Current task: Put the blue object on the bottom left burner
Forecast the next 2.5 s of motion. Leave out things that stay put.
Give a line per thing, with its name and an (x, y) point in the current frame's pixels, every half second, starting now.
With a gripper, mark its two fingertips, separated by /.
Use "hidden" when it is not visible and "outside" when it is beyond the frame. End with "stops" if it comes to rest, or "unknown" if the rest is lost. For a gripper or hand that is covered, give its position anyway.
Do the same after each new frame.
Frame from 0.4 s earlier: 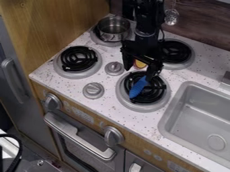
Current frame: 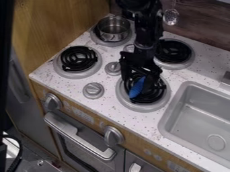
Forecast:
blue-handled utensil: (144, 81) (144, 81) (141, 71) (112, 48) (88, 50) (82, 55)
black robot gripper: (125, 84)/(146, 94) (131, 85)/(146, 92) (132, 75)/(143, 80) (102, 52)/(112, 56) (77, 53)/(88, 58) (71, 58)/(82, 63)

